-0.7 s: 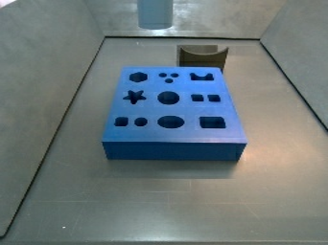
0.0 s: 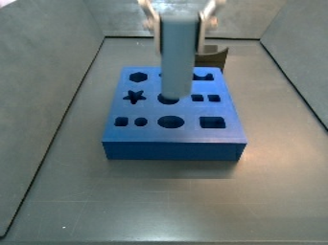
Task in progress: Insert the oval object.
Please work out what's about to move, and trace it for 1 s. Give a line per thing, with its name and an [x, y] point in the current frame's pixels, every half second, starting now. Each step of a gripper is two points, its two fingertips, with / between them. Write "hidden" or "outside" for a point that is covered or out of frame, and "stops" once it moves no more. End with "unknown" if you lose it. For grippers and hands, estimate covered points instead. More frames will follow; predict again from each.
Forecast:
gray-blue oval peg: [178, 57] [179, 85] [176, 96]
robot gripper: [158, 54]/[200, 54] [162, 84]/[198, 84] [159, 95]/[193, 97]

